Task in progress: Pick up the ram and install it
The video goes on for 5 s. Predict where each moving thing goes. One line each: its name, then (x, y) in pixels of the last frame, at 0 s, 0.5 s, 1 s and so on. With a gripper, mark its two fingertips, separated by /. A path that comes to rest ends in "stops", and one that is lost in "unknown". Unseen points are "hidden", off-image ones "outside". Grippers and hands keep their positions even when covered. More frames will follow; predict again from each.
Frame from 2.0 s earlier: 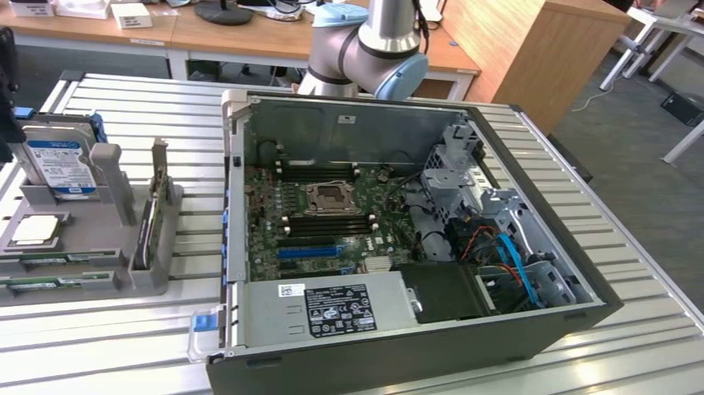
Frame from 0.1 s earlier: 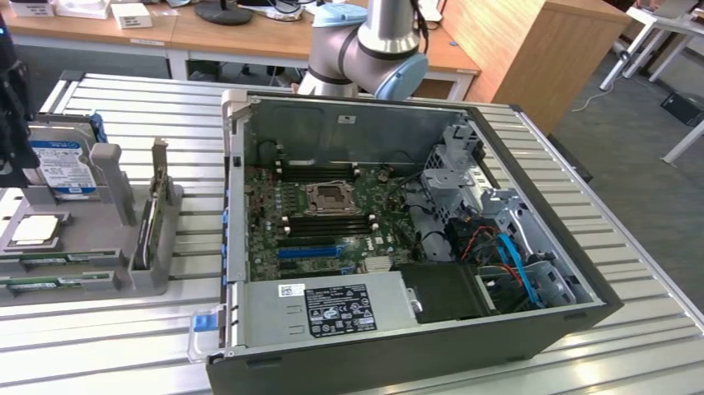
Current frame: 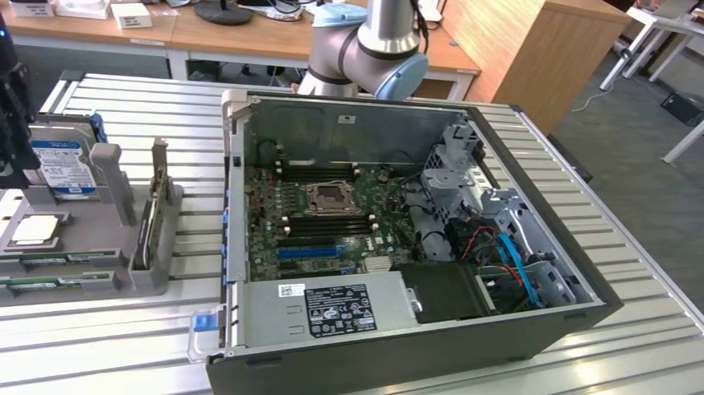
black robot gripper: (22, 187)/(34, 168) (26, 195)/(38, 176) (28, 200)/(40, 180) (30, 202)/(42, 182) (28, 206)/(40, 186) (26, 210)/(39, 190) (27, 212)/(39, 192) (29, 215)/(41, 195) (31, 220)/(43, 200) (34, 225)/(45, 204) (35, 227)/(46, 206)

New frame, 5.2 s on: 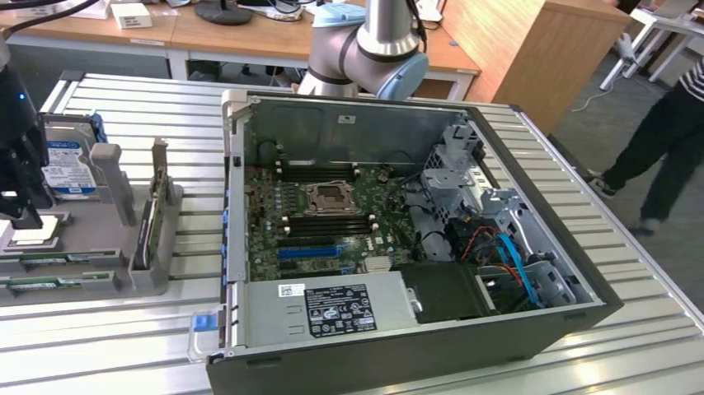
black robot gripper: (35, 227)/(46, 206) (34, 229)/(45, 208) (34, 231)/(45, 210) (33, 232)/(44, 211) (31, 236)/(43, 215) (30, 240)/(42, 219) (32, 244)/(44, 223) (34, 248)/(46, 228) (34, 252)/(46, 231) (33, 256)/(45, 234) (35, 259)/(47, 238)

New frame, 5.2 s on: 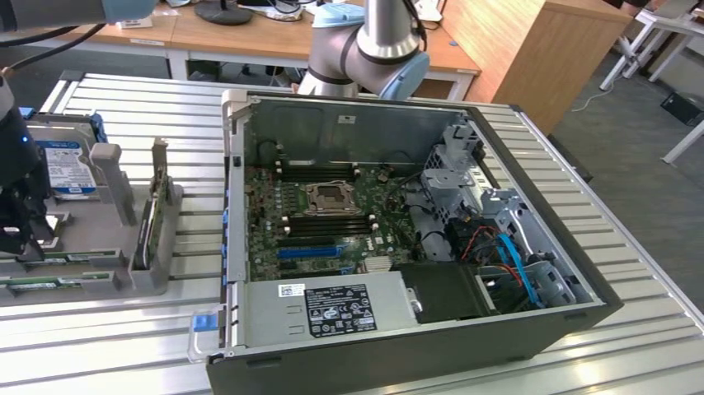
black robot gripper: (36, 260)/(47, 239) (39, 264)/(50, 243) (42, 267)/(53, 247) (45, 271)/(56, 250) (47, 274)/(58, 253) (49, 277)/(60, 256) (50, 278)/(61, 257) (51, 281)/(62, 260) (53, 284)/(63, 263) stops

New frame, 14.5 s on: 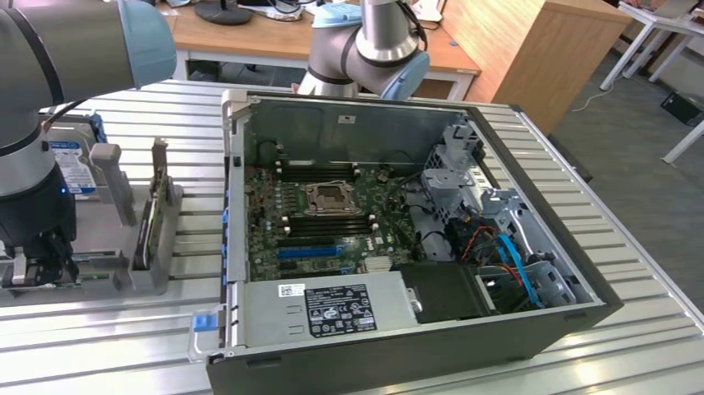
green RAM stick: (53, 282) (53, 282) (53, 282) (52, 280) (49, 276) (46, 269) (42, 263) (40, 259) (37, 254) (34, 250) (31, 246)
black robot gripper: (69, 281)/(72, 276) (69, 281)/(72, 276) (69, 280)/(72, 276) (67, 278)/(69, 274) (64, 273)/(66, 269) (60, 266)/(62, 262) (55, 260)/(58, 256) (52, 255)/(54, 250) (49, 250)/(51, 246) (47, 246)/(49, 242) (44, 242)/(46, 238)

